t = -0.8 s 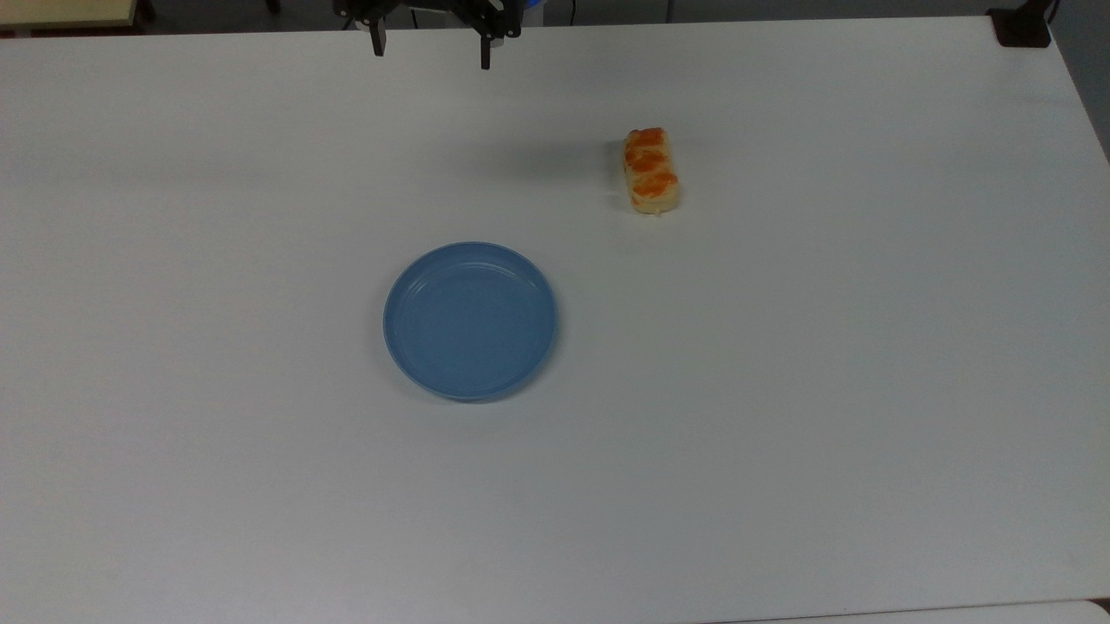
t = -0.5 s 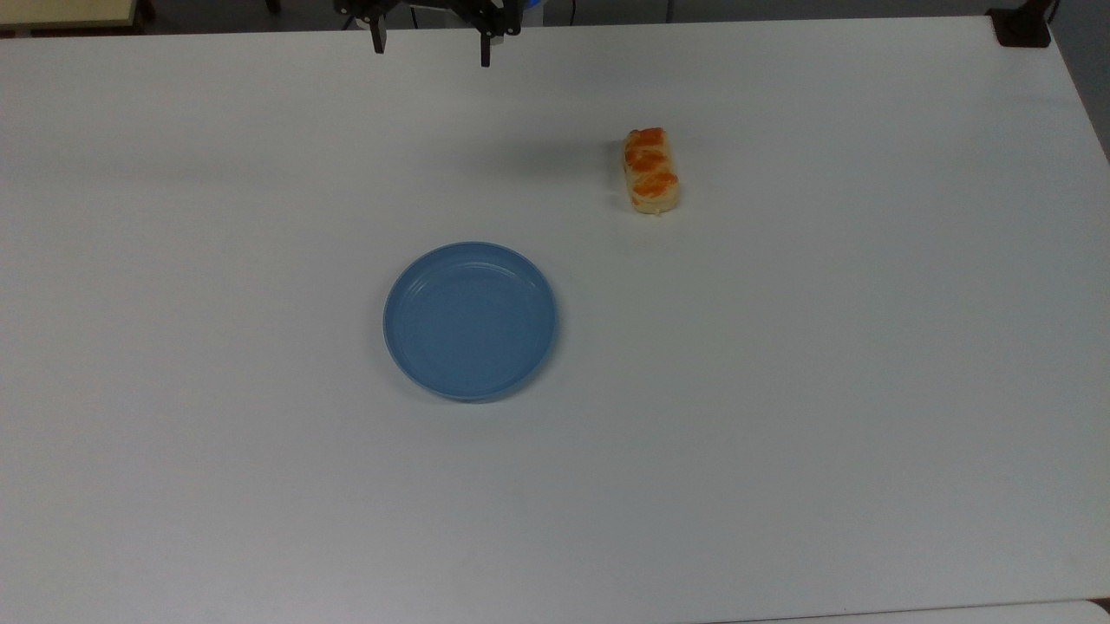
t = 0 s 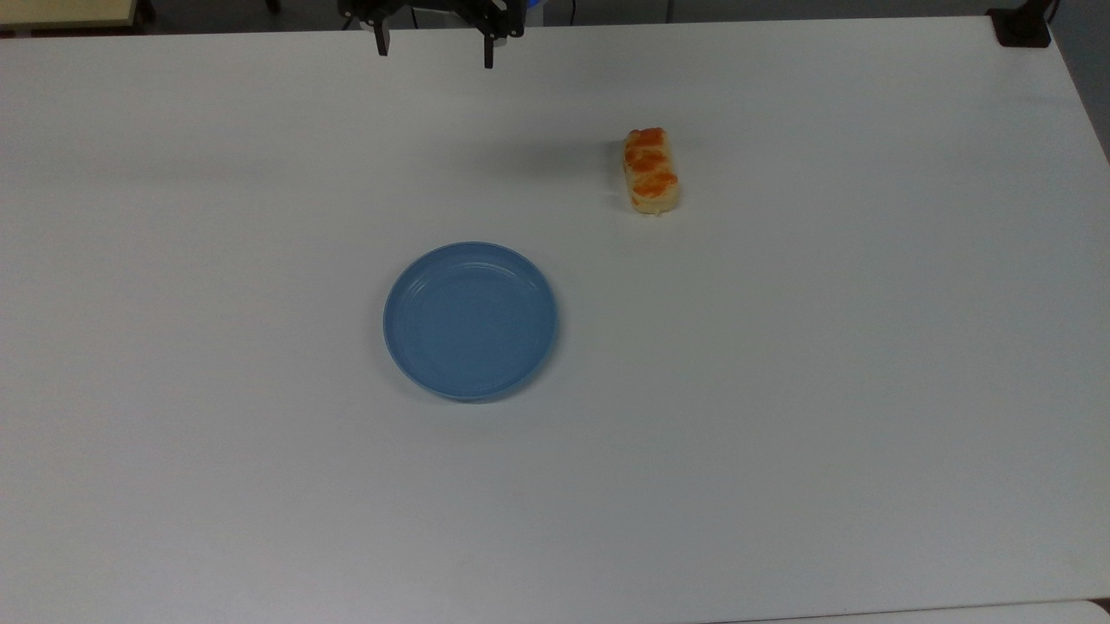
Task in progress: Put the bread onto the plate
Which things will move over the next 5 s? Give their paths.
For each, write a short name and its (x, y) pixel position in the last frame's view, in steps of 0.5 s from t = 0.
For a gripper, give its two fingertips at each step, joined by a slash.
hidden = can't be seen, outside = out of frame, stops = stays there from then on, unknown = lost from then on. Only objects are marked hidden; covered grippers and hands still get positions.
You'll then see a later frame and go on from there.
toasted bread: (650, 172) (650, 172) (650, 172) (650, 172) (645, 176) (598, 198) (482, 265) (469, 307) (472, 322) stops
gripper: (390, 50)/(484, 62) (492, 90)/(577, 90) (587, 141)/(660, 142) (613, 166)/(680, 166) (635, 173)/(683, 172) (589, 191)/(615, 192) (460, 260)/(487, 260) (449, 315)/(486, 313) (425, 305)/(504, 305) (396, 148)/(487, 159) (369, 59)/(465, 75)

